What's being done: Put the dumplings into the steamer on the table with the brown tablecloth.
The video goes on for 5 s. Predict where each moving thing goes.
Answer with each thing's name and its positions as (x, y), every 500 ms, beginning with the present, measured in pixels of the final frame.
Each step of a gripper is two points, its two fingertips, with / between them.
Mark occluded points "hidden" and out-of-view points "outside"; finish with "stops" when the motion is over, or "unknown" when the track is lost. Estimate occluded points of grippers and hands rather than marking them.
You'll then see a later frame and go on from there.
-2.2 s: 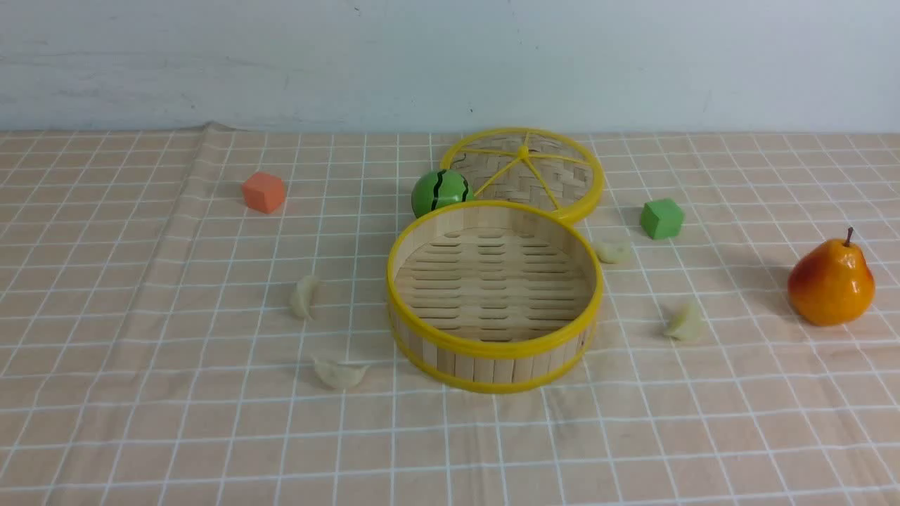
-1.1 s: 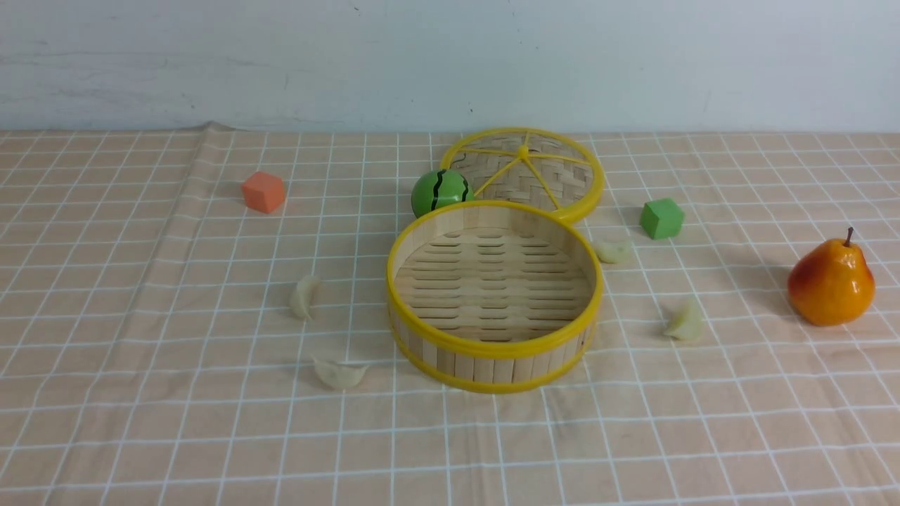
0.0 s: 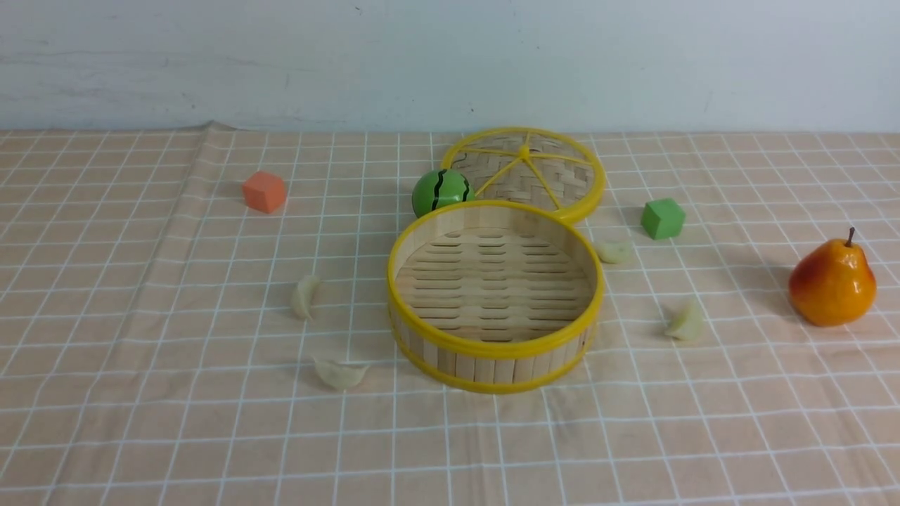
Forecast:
white dumpling: (304, 295) (304, 295) (304, 295) (304, 295) (304, 295) hidden (464, 270) stops
white dumpling: (339, 374) (339, 374) (339, 374) (339, 374) (339, 374) (339, 374) (339, 374) (339, 374) hidden hidden (475, 282)
robot's left gripper: outside (30, 202)/(30, 202) (210, 301)/(210, 301) (275, 269)/(313, 271) (310, 284)/(329, 285) (461, 240)/(480, 244) (426, 249)/(483, 263) (330, 326)/(385, 357) (338, 349)/(377, 389) (325, 374)/(345, 387) (518, 255)/(543, 257)
robot's right gripper: outside outside (790, 410)/(792, 409) (721, 408)/(723, 407) (718, 406)/(721, 405) (712, 406)/(715, 405) (707, 407)/(711, 405) (705, 410)/(710, 408) (703, 409)/(709, 407) (703, 408)/(710, 406) (692, 411)/(700, 409)

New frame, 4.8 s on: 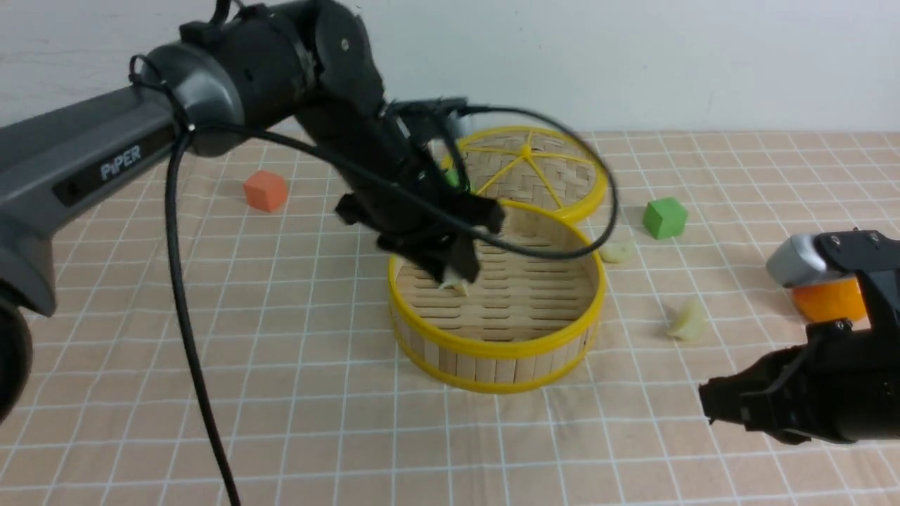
white dumpling: (454, 280) (497, 279) (507, 261) stops
pale green dumpling: (615, 253) (615, 253) (615, 253) (615, 253) (615, 253) (610, 253) (567, 260) (525, 267) (497, 284) (480, 308) (472, 319)
robot's left gripper: (453, 276)/(478, 279) (500, 281)/(523, 285) (501, 255)/(552, 259) outside (64, 308)/(64, 308) outside (20, 443)/(22, 444) (26, 436)/(28, 437) (29, 435)/(34, 437) (29, 434)/(36, 437) (32, 430)/(41, 434)
robot's right gripper: (702, 402)/(710, 400) (681, 420)/(689, 419) (679, 420)/(688, 418) (688, 315)/(701, 313) (639, 220)/(673, 224) (606, 241)/(639, 255) (593, 248)/(609, 250) (575, 163)/(591, 162) (457, 311)/(470, 302) (450, 283)/(488, 263) (658, 312)/(696, 314)

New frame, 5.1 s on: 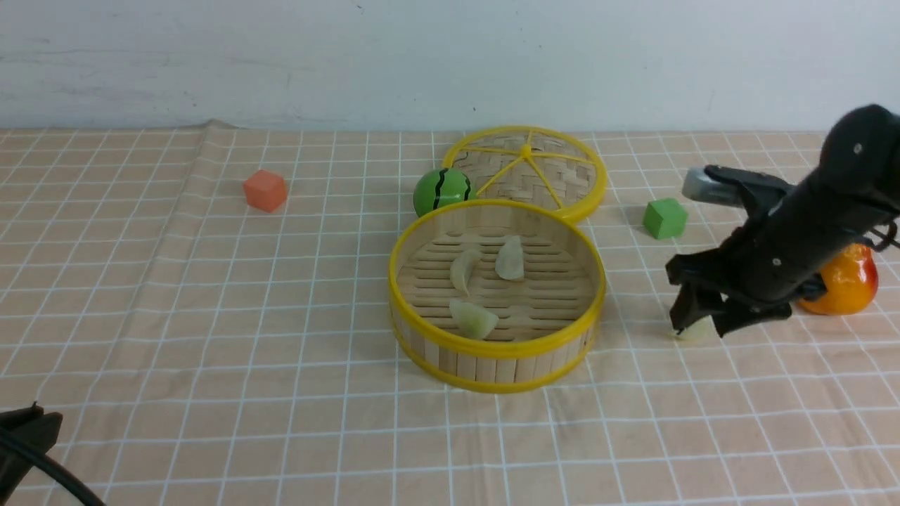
pale green dumpling: (693, 325) (630, 316) (566, 308) (502, 299) stops
robot's left gripper: (40, 423)/(48, 427) (47, 415)/(57, 419) (48, 413)/(60, 417) (51, 409)/(66, 415) (54, 406)/(71, 413) stops
robot's right gripper: (670, 321)/(708, 324) (660, 323)/(695, 328) (601, 259)/(622, 257) (487, 300)/(508, 287) (496, 157)/(533, 136) outside (873, 492)/(874, 491) outside outside outside outside

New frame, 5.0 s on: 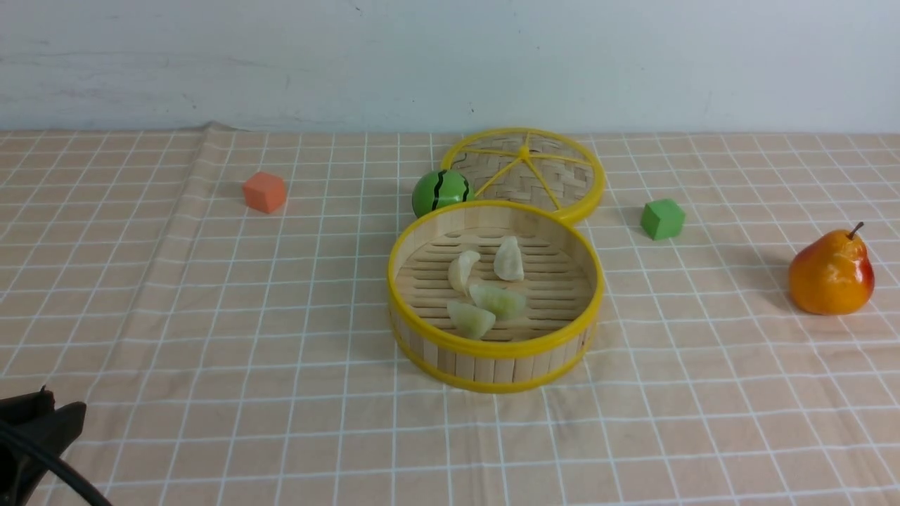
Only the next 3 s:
robot's left gripper: (50, 406)/(76, 417) outside outside outside stops

